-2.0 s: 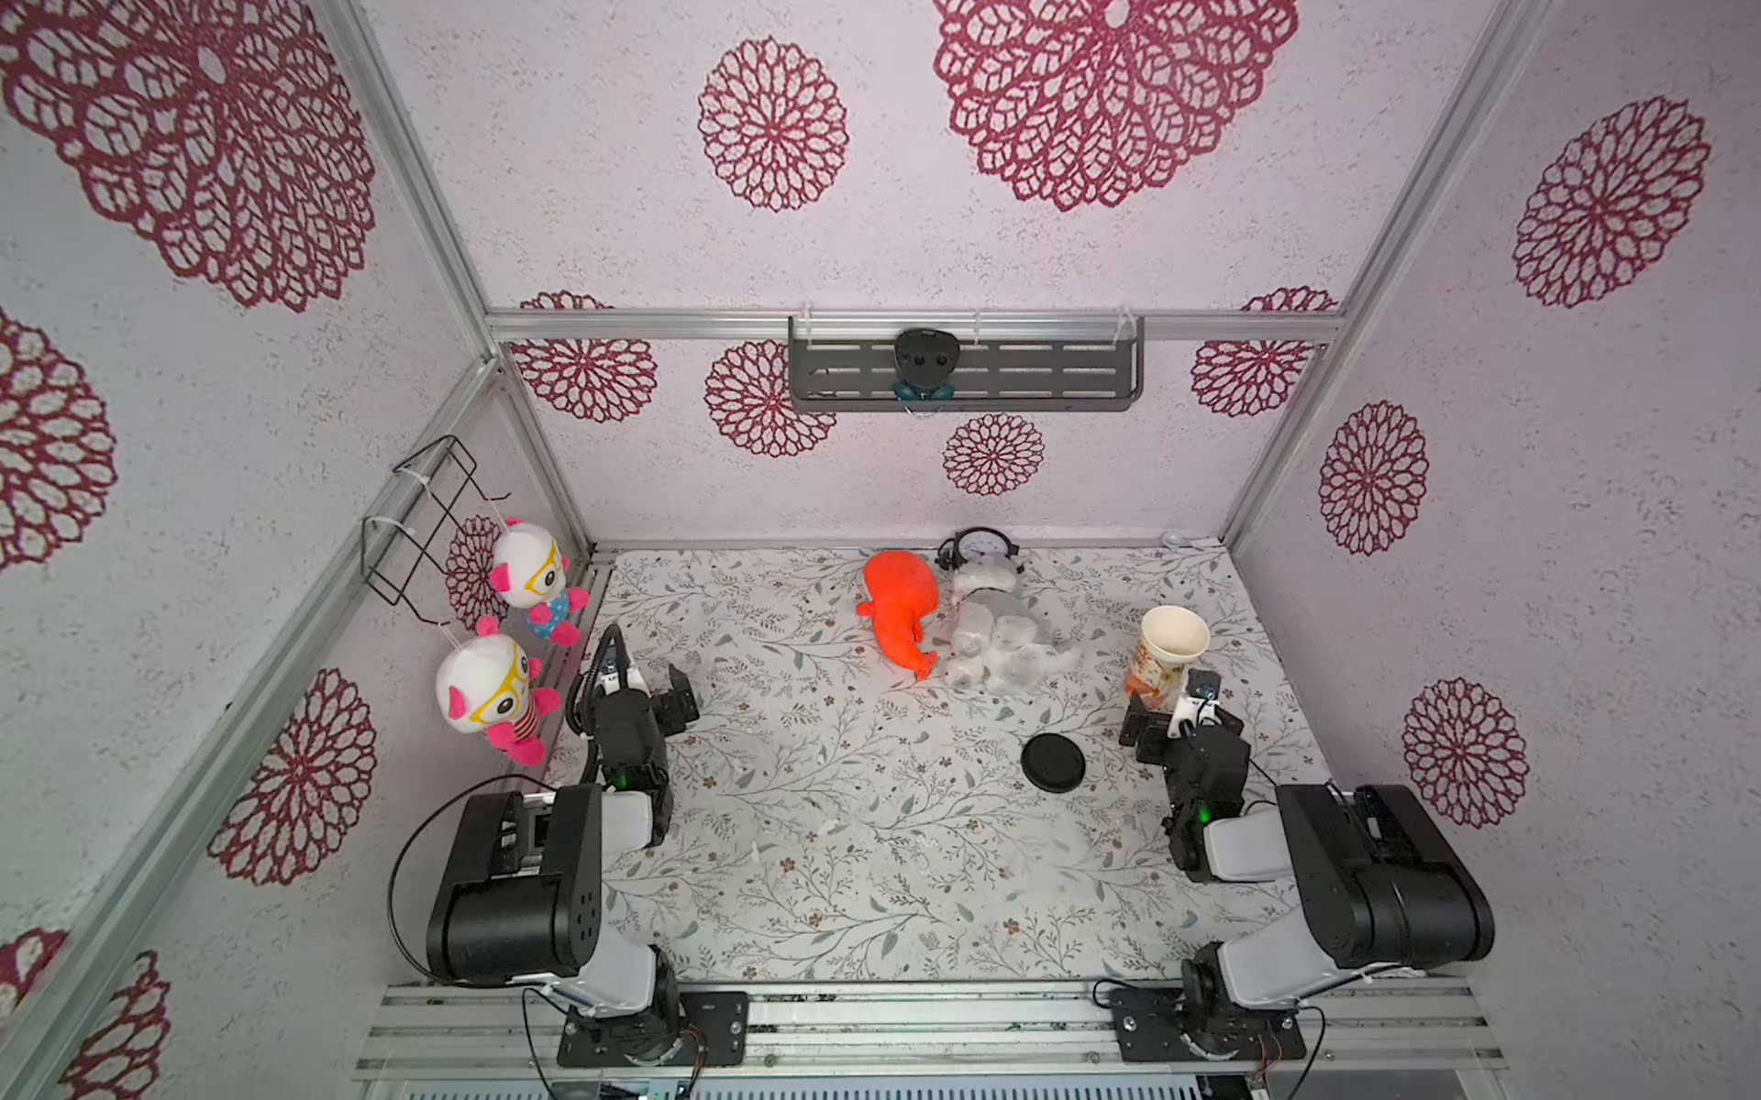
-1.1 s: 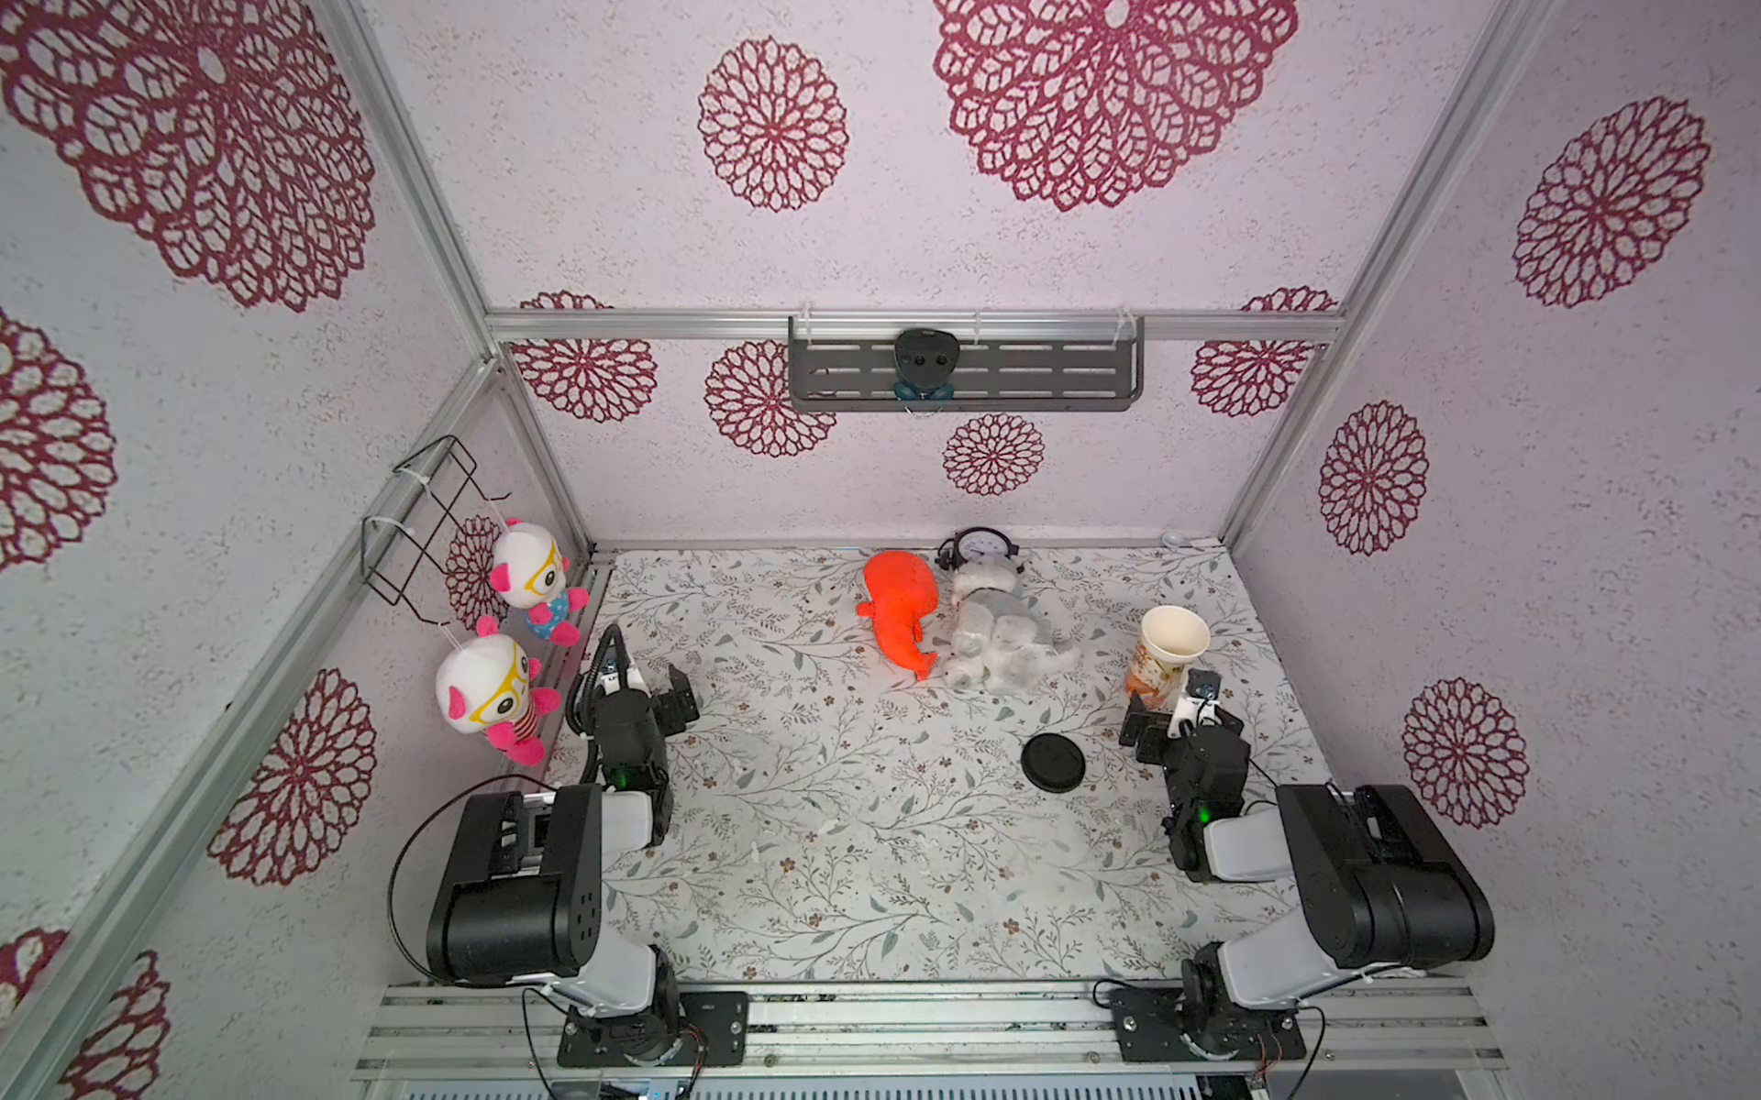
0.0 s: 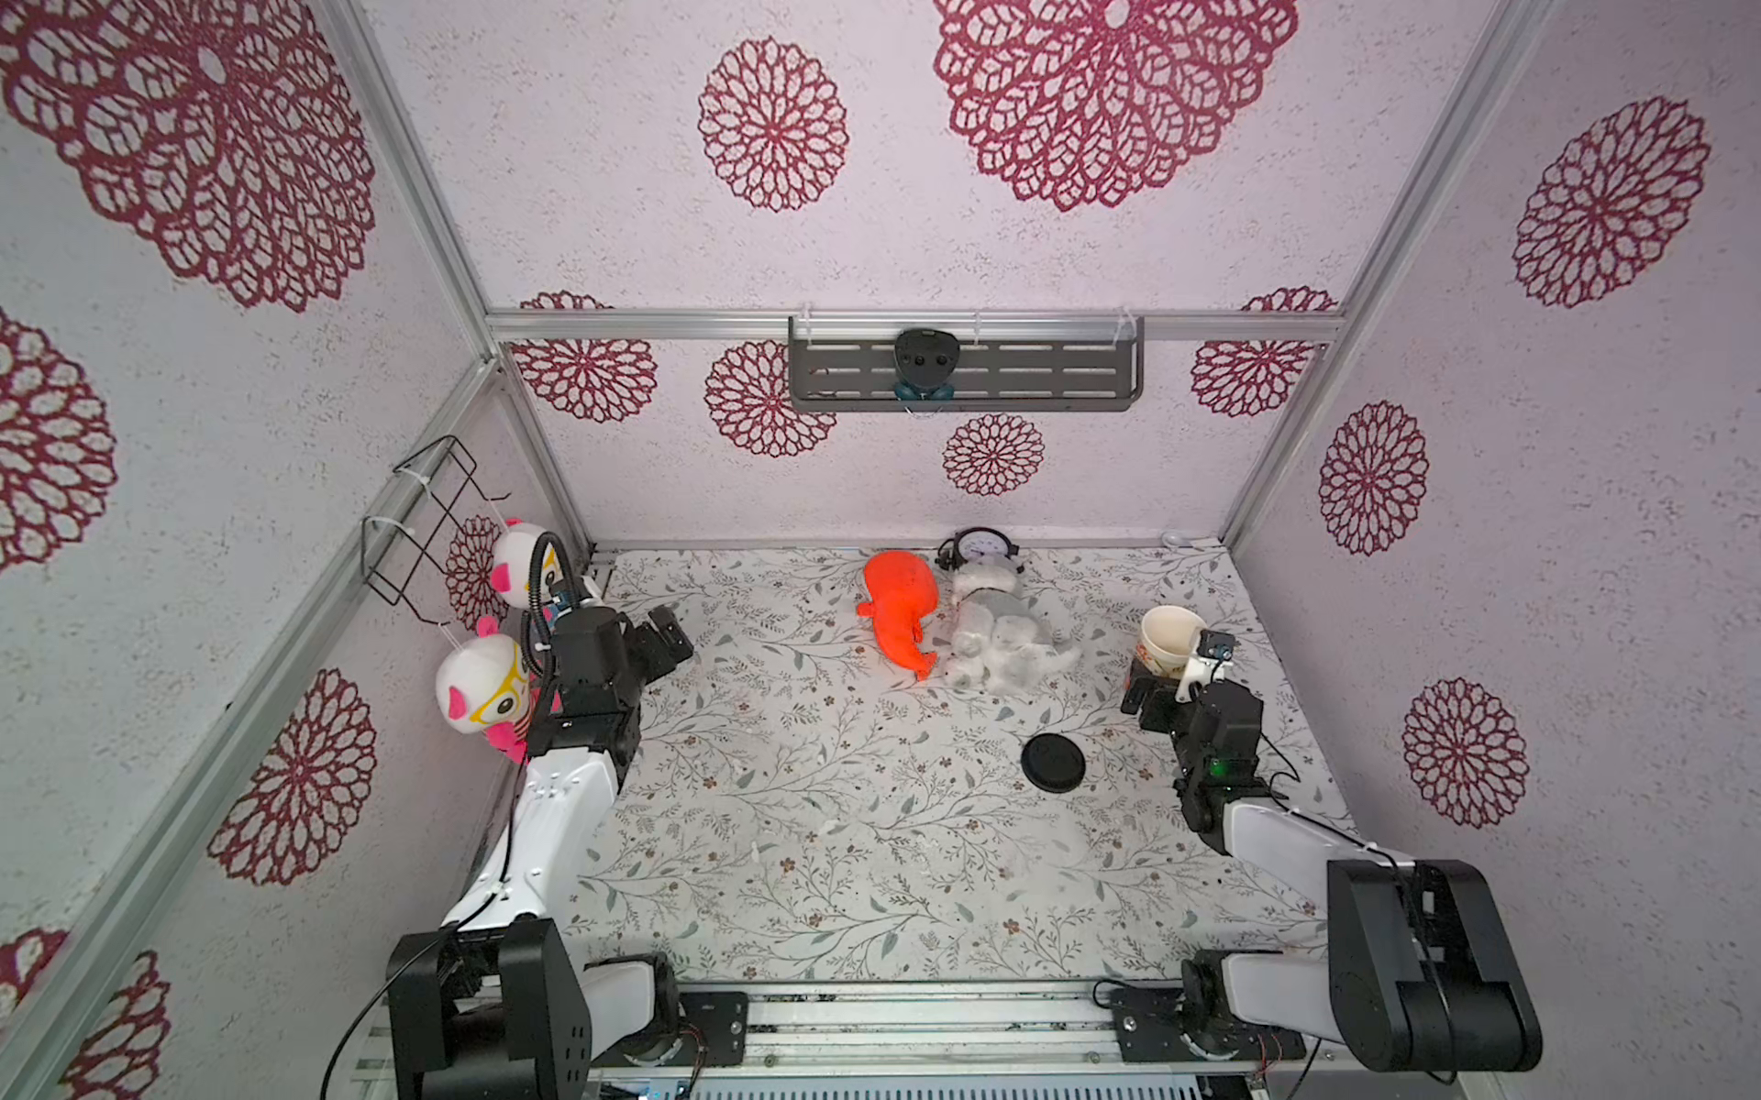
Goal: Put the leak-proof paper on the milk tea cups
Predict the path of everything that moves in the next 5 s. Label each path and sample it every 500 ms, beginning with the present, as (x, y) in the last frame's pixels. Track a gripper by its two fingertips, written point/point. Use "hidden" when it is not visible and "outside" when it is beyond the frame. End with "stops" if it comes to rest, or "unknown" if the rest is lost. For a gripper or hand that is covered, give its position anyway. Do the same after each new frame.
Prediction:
paper milk tea cup: (1164, 657) (1161, 654) (1157, 648) (1095, 624) (925, 729) (894, 756) (894, 756) (898, 765) (903, 773) stops
robot's left gripper: (606, 646)/(669, 612) (610, 644)/(674, 612) (614, 646)/(678, 616) (636, 648)/(696, 619) (659, 645)/(713, 614) stops
robot's right gripper: (1136, 662)/(1205, 674) (1132, 645)/(1200, 658) (1136, 634)/(1189, 642) (1071, 620)/(1117, 611) (904, 732)/(934, 700) (873, 765)/(902, 732) (871, 770)/(902, 733) (875, 788)/(917, 732) (882, 818)/(914, 753) (925, 766)/(975, 706) (1054, 752)/(1127, 757)

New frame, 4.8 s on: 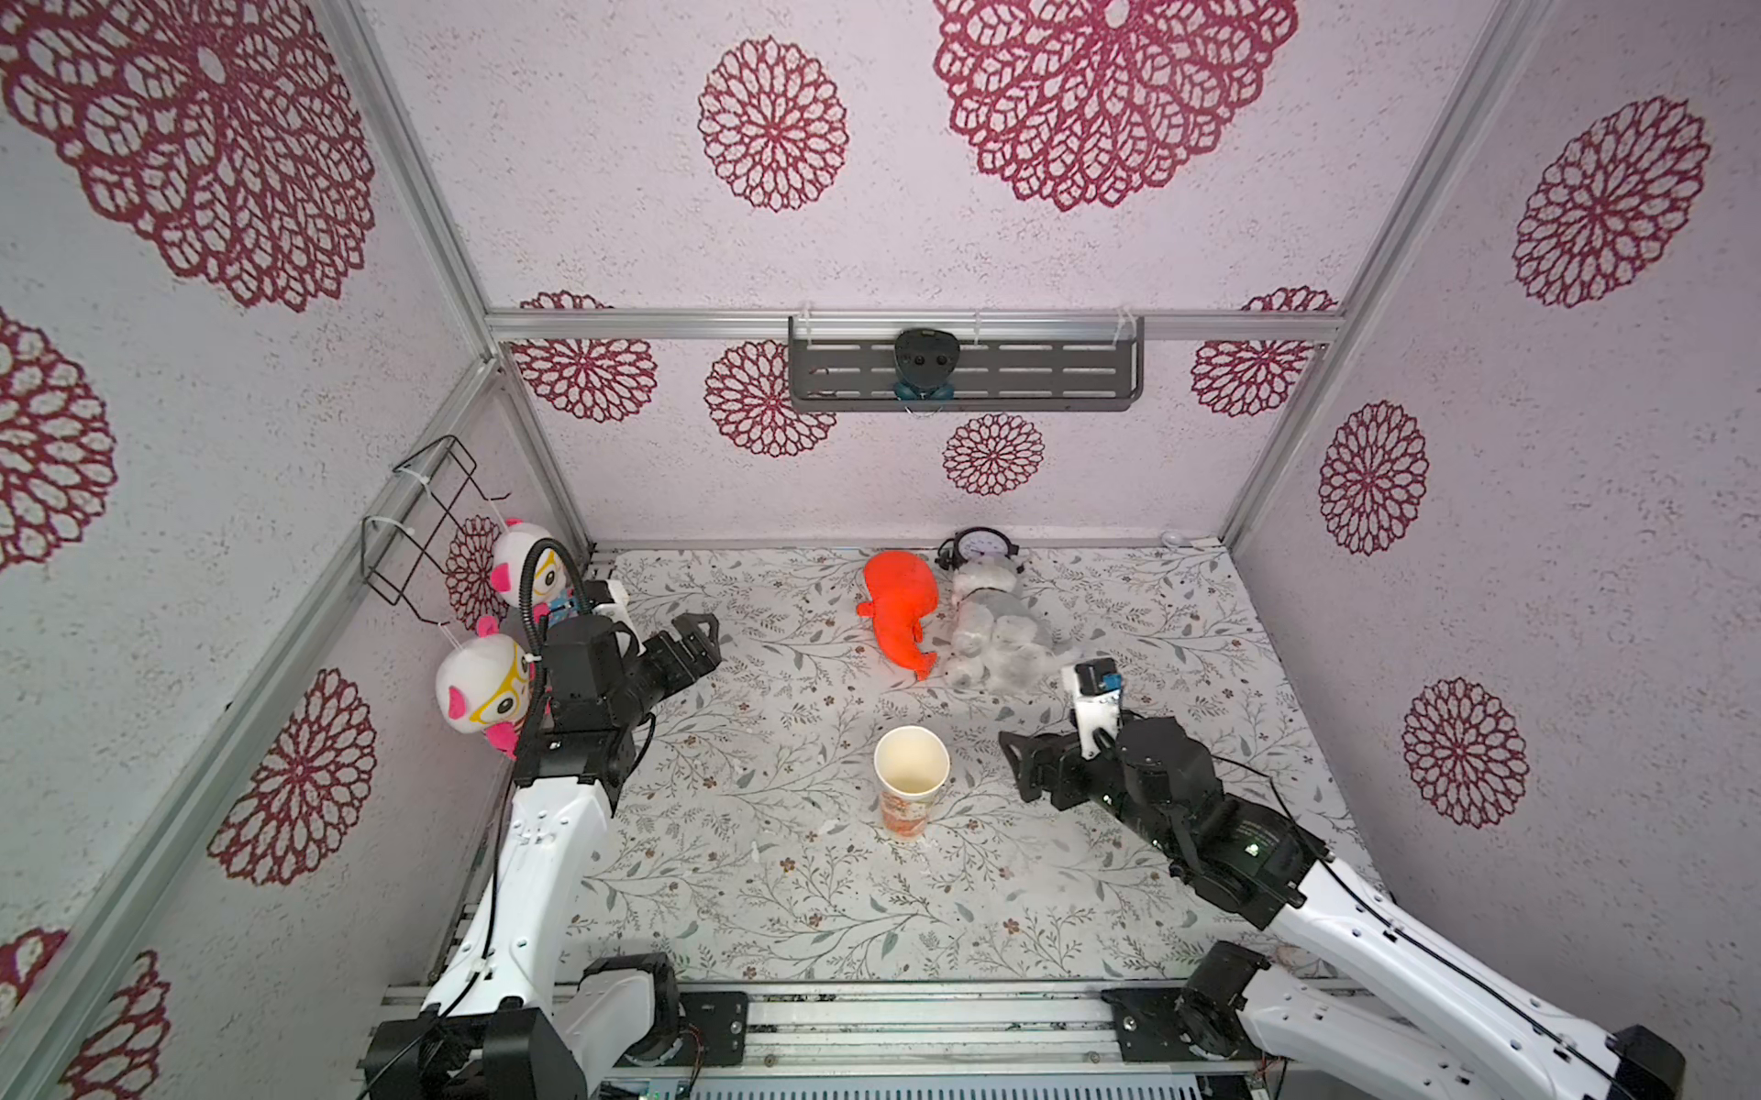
translucent round leak-proof paper: (1062, 872) (1062, 872) (1062, 872) (1060, 870) (1045, 780) (997, 703) (936, 687) (926, 690) (922, 696) (914, 688) (927, 714)
robot's left gripper: (660, 650)/(715, 619) (660, 652)/(715, 620) (661, 652)/(715, 621) (659, 654)/(714, 622) (695, 638)/(741, 609) (806, 643)/(848, 635) (861, 658)/(893, 656) (883, 672)/(899, 671) (885, 681)/(886, 681) (892, 689)/(894, 689) (933, 683)/(935, 683)
robot's right gripper: (1000, 737)/(1067, 716) (1047, 806)/(1120, 819) (1063, 864)/(1105, 873) (1074, 854)/(1079, 856) (1063, 770)/(1065, 770) (1018, 671)/(1020, 671) (972, 673)/(974, 673) (962, 674)/(963, 674) (960, 680)/(961, 680) (966, 698)/(986, 693) (1024, 684)/(1082, 678)

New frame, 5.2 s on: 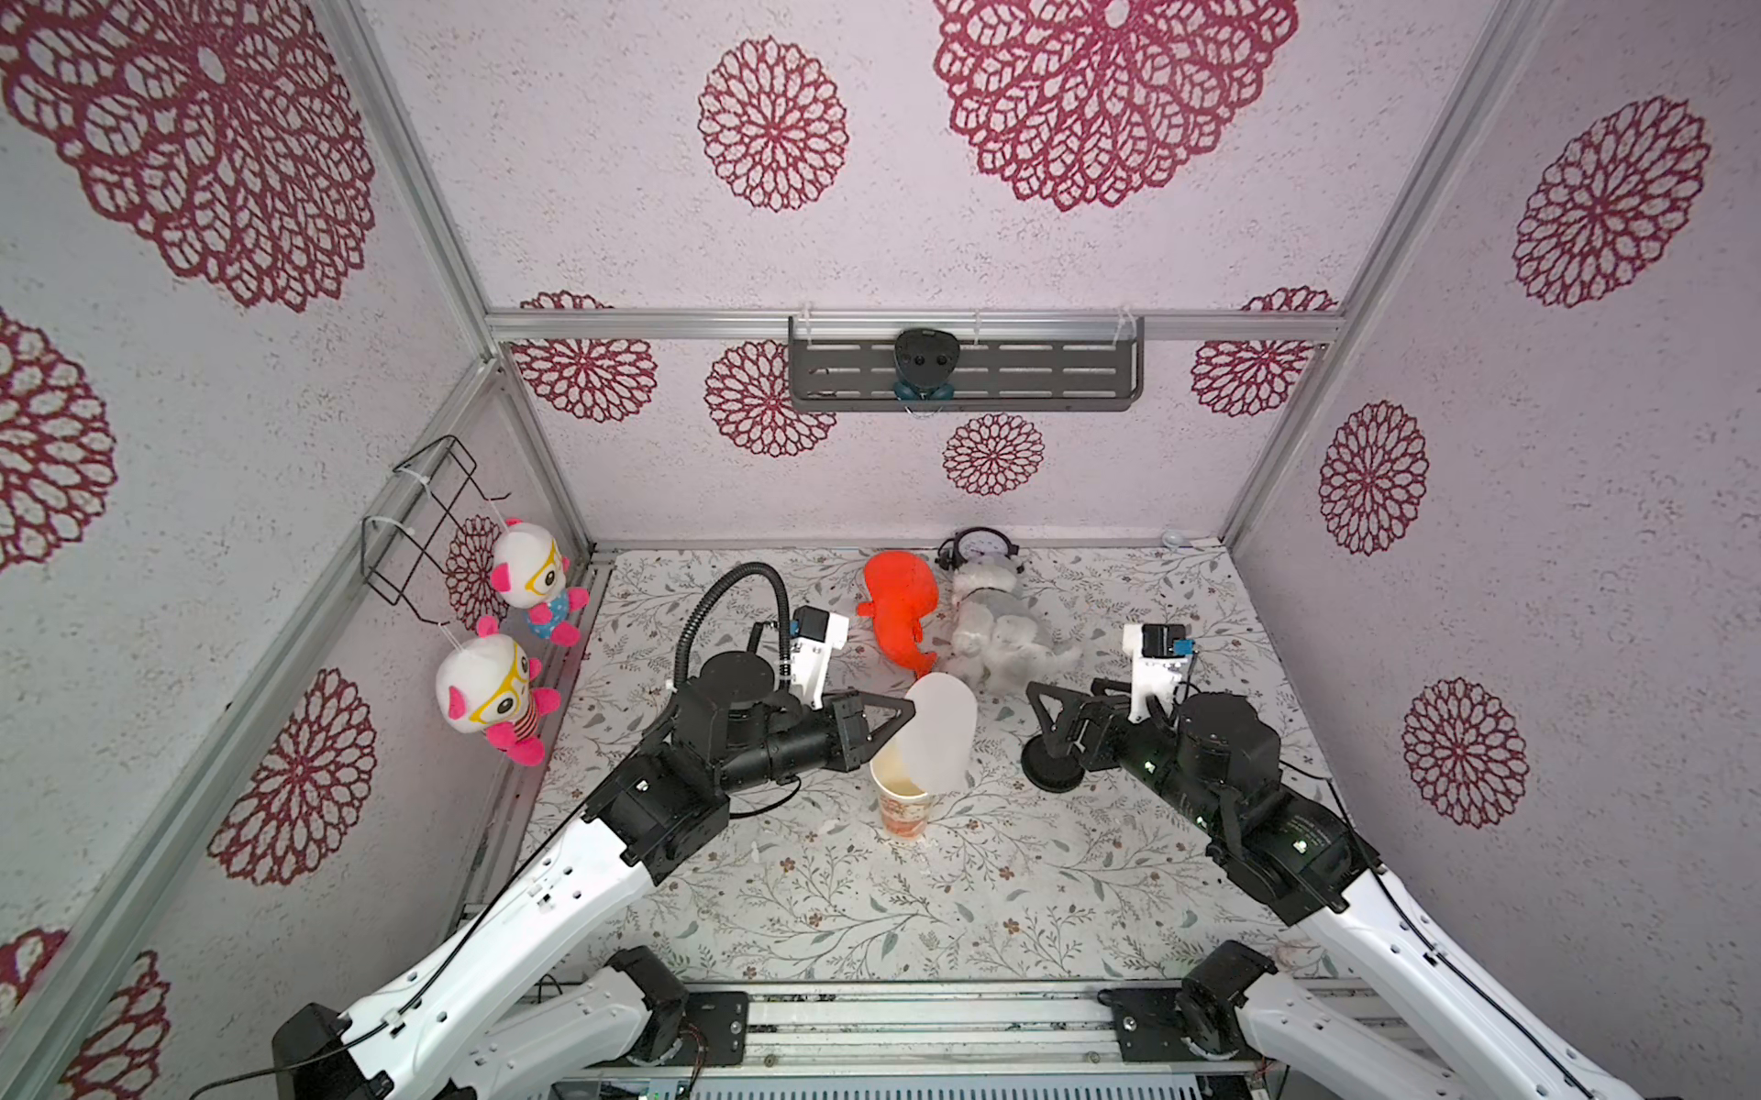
translucent round leak-proof paper: (938, 734) (927, 762) (909, 760) stops
robot's left gripper: (912, 708)/(914, 708) (895, 735)/(896, 735) (878, 733)/(880, 732) (869, 740)/(871, 739) (867, 743)/(869, 742) (862, 745)/(869, 742) (849, 750)/(876, 738) (803, 726)/(853, 704) (780, 710)/(835, 691) stops
robot's right gripper: (1030, 687)/(1090, 684) (1023, 703)/(1086, 701) (1013, 709)/(1076, 708) (970, 727)/(1027, 721) (938, 752)/(993, 737) (937, 756)/(993, 740) (936, 741)/(993, 723) (1034, 719)/(1106, 718) (1043, 766)/(1100, 767) (1028, 753)/(1080, 754) (1029, 751)/(1076, 752)

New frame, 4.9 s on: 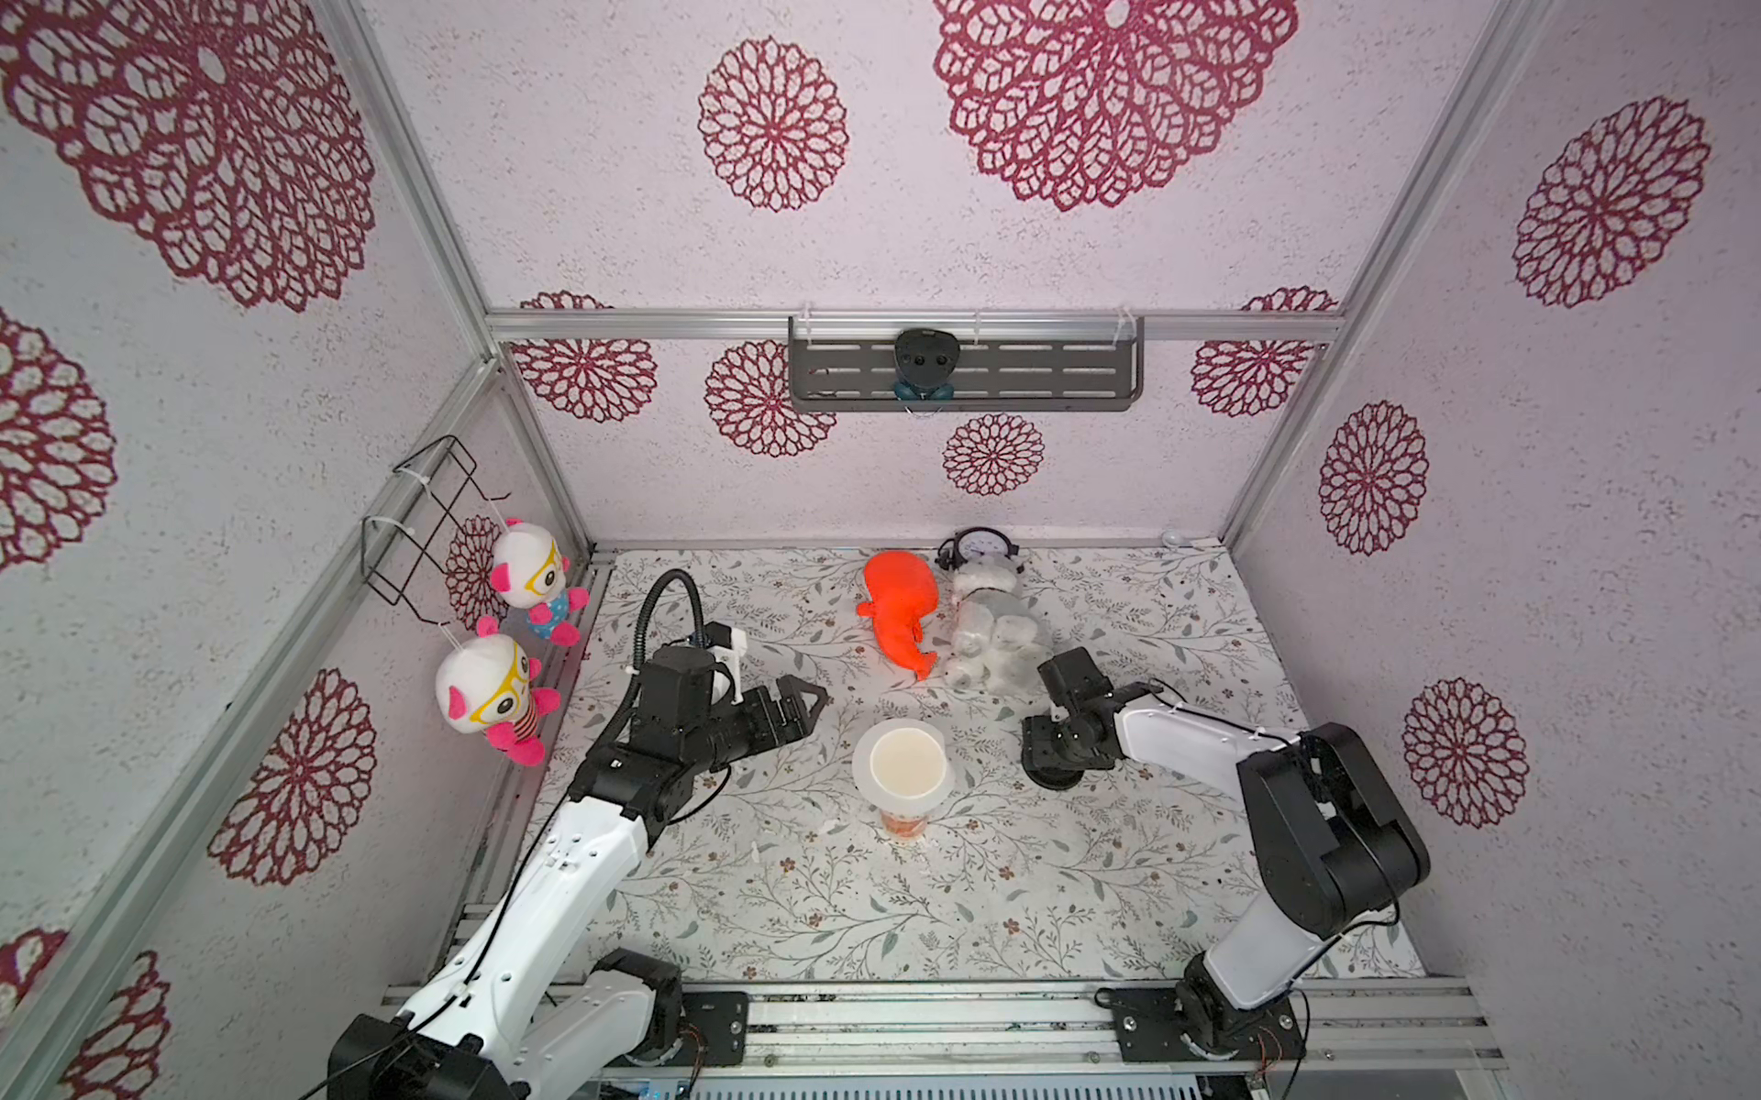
black cup lid: (1051, 759) (1046, 715) (948, 720) (923, 744) (912, 759) stops
robot's left gripper: (771, 714)/(825, 694) (774, 714)/(827, 695) (783, 702)/(835, 684) (790, 703)/(840, 686) (796, 708)/(845, 691) (801, 708)/(849, 691) (803, 707)/(851, 691) (803, 707)/(851, 691) (803, 708)/(851, 692) (810, 708)/(857, 693) (835, 708)/(881, 698)
robot's right gripper: (1029, 751)/(1077, 752) (1026, 709)/(1075, 708) (923, 715)/(971, 697) (885, 756)/(931, 731) stops

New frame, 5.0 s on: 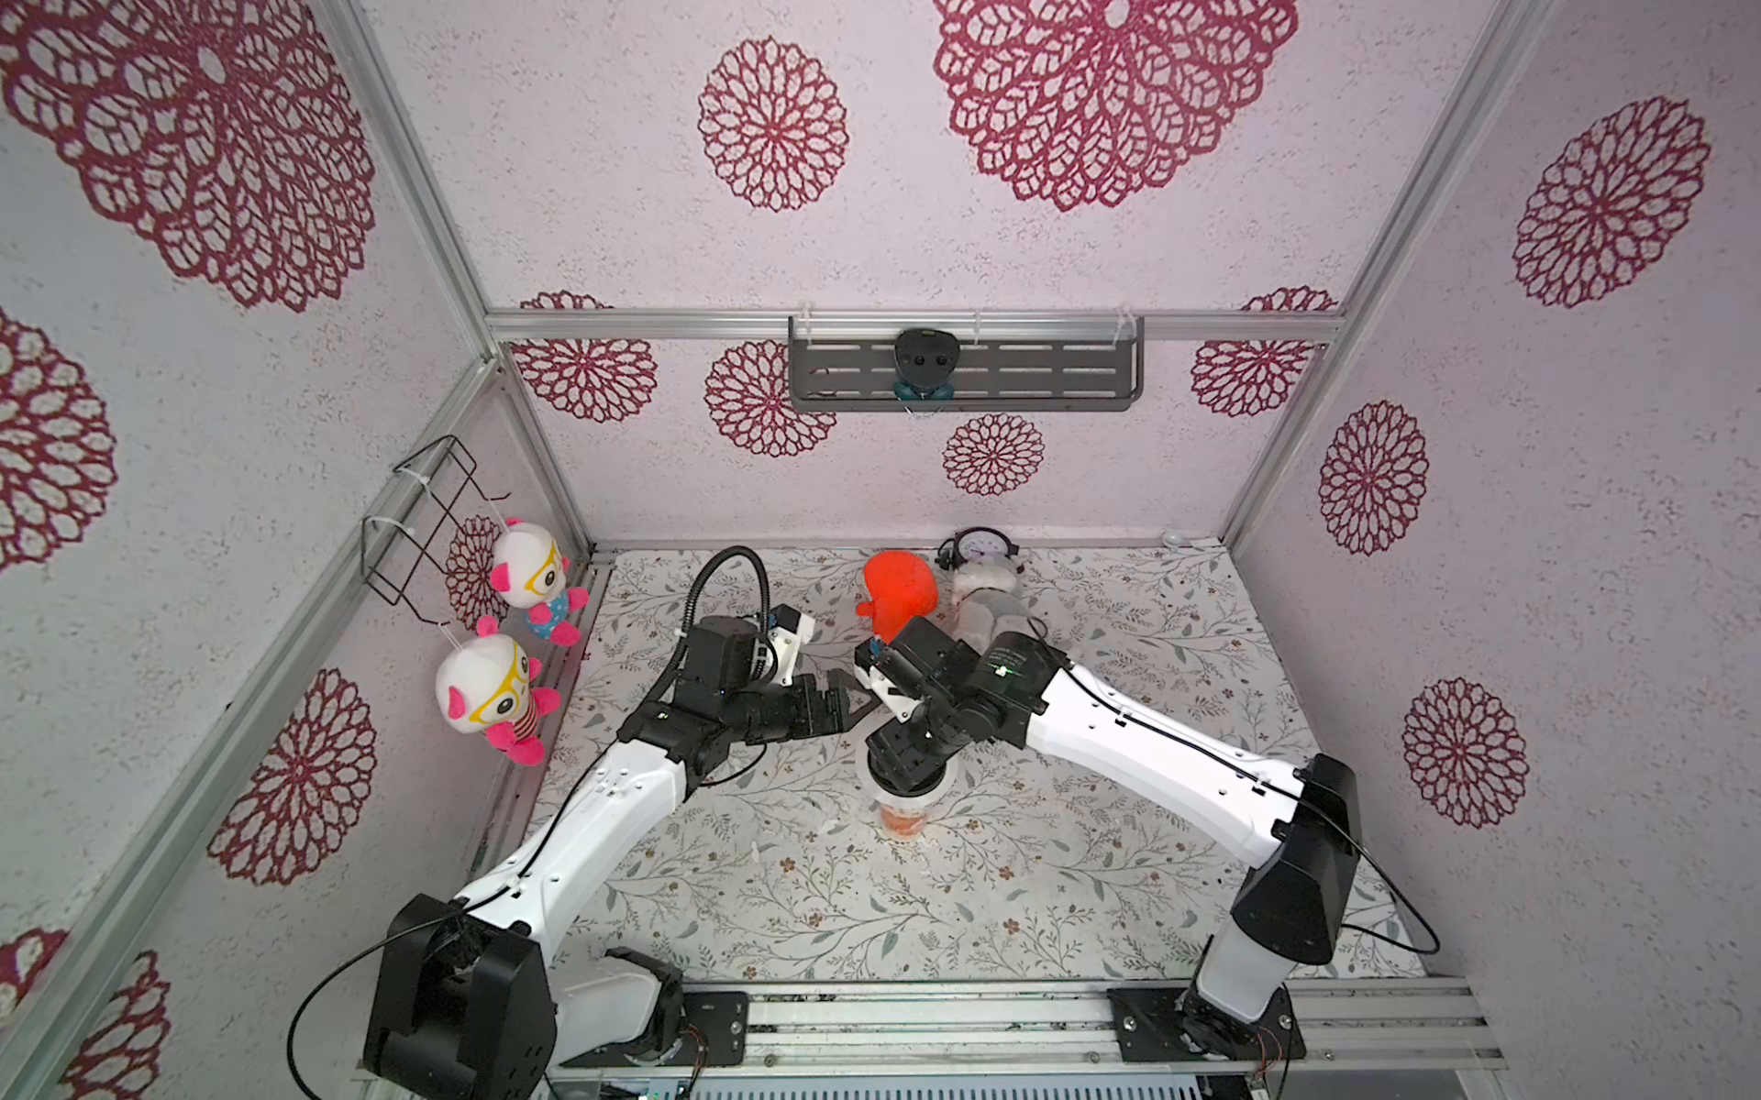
robot's left gripper: (835, 708)/(881, 698) (846, 722)/(891, 716) (847, 737)/(891, 732) (851, 739)/(895, 735) (850, 741)/(895, 738) (851, 737)/(896, 734) (851, 738)/(896, 735) (850, 738)/(895, 735) (846, 731)/(893, 728) stops
robot's right gripper: (880, 767)/(921, 735) (883, 770)/(924, 736) (884, 769)/(924, 735) (885, 770)/(927, 732) (886, 769)/(931, 726) (886, 770)/(936, 722) (887, 774)/(942, 721) (890, 769)/(946, 715) (917, 771)/(975, 722) stops

